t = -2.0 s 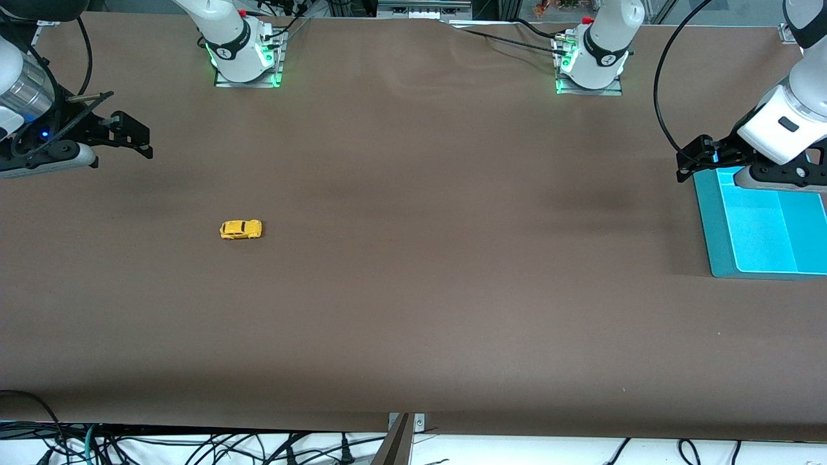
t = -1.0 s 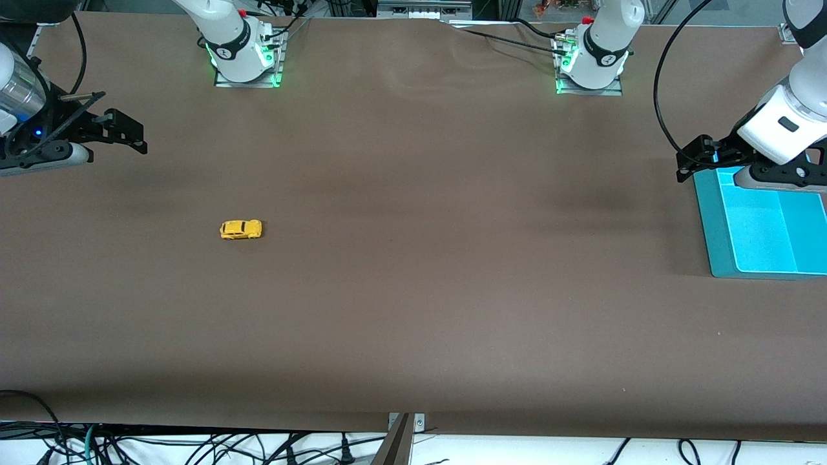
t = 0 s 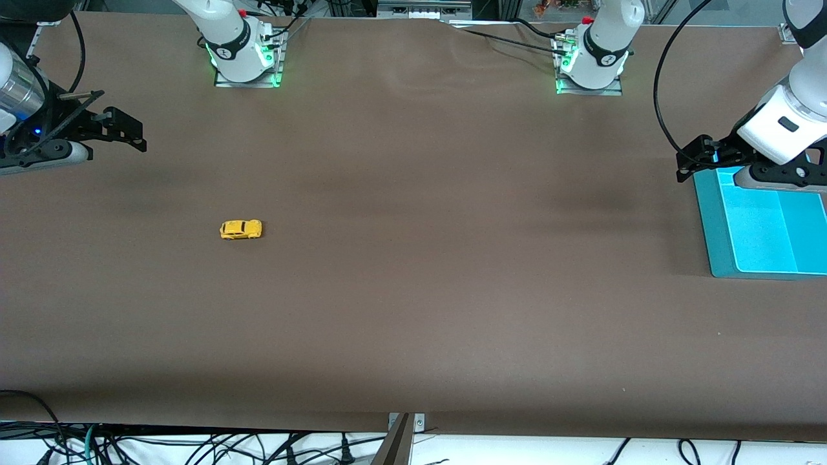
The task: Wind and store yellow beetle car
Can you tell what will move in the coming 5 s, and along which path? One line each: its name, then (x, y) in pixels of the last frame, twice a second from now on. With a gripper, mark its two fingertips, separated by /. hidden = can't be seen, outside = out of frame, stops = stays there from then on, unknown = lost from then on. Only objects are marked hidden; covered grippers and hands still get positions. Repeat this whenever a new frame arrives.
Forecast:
robot's right gripper: (94, 155)/(142, 147) (95, 156)/(143, 148) (107, 164)/(153, 155) (157, 201)/(193, 178) (200, 228)/(214, 193) (230, 236)/(233, 203) (234, 234)/(235, 203) (233, 235)/(234, 209) (234, 231)/(234, 217) stops

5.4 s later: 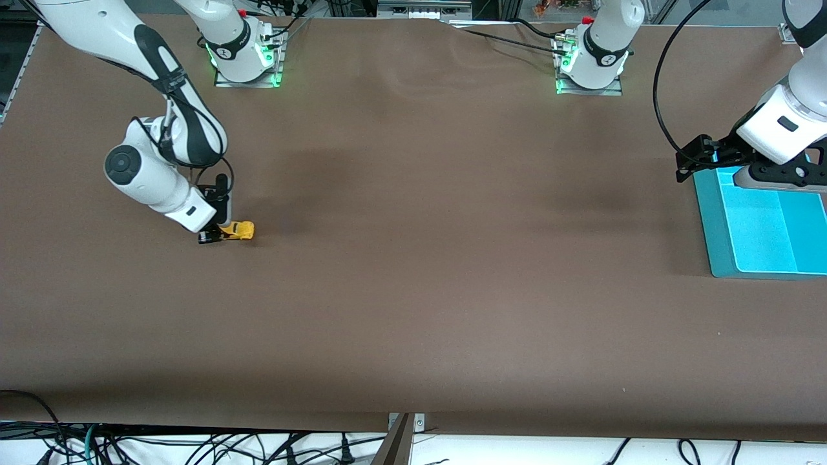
yellow beetle toy car: (234, 231) (217, 230) (200, 229) (241, 229) (370, 229) (500, 230) (578, 230) (629, 229) (677, 229) stops
robot's left gripper: (681, 177)/(732, 181) (680, 177)/(732, 181) (679, 177)/(731, 181) (678, 177)/(730, 181) (678, 177)/(730, 181) (678, 176)/(729, 181) (680, 177)/(732, 181) (672, 174)/(724, 180) (668, 172)/(720, 178) (659, 170)/(709, 176) (658, 165)/(704, 172)
robot's right gripper: (225, 236)/(226, 223) (182, 235)/(183, 222) (169, 234)/(170, 221) (169, 248)/(171, 216) (150, 263)/(159, 227) (111, 214)/(143, 178) (123, 185)/(169, 166) (118, 163)/(165, 154) (108, 159)/(156, 150) (90, 157)/(140, 149) (63, 147)/(115, 142)

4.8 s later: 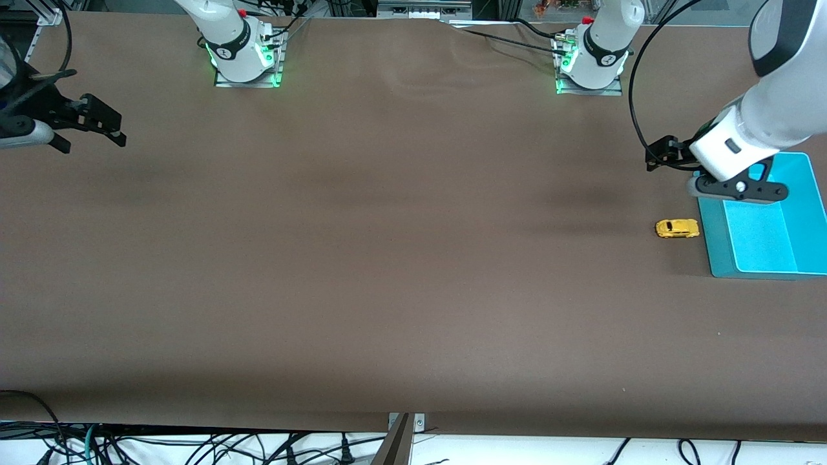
yellow beetle toy car: (677, 229) (677, 229) (677, 229) (677, 229) (677, 229) (676, 229) (675, 229) (697, 221) (743, 204) (750, 211) (757, 217)
robot's left gripper: (651, 165)/(699, 171) (692, 179)/(731, 194) (710, 207)/(735, 240) (693, 212)/(708, 246) (674, 211)/(681, 243) (680, 207)/(687, 237) (675, 222)/(678, 237) (691, 211)/(694, 228) (752, 192)/(757, 211) (798, 183)/(802, 201) (770, 209)/(774, 225)

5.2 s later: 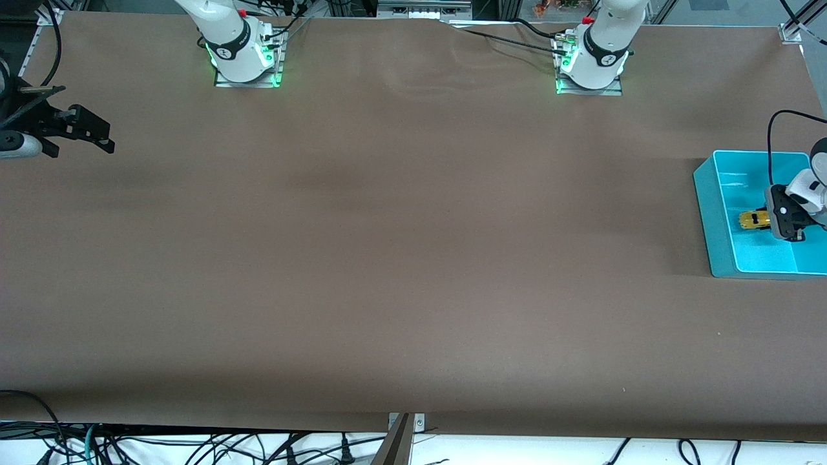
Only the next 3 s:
robot's left gripper: (761, 212)/(764, 228) (767, 213)/(773, 240) (804, 206)/(815, 244) (802, 203)/(825, 244) (754, 204)/(791, 243) (727, 183)/(777, 212) (689, 191)/(743, 197)

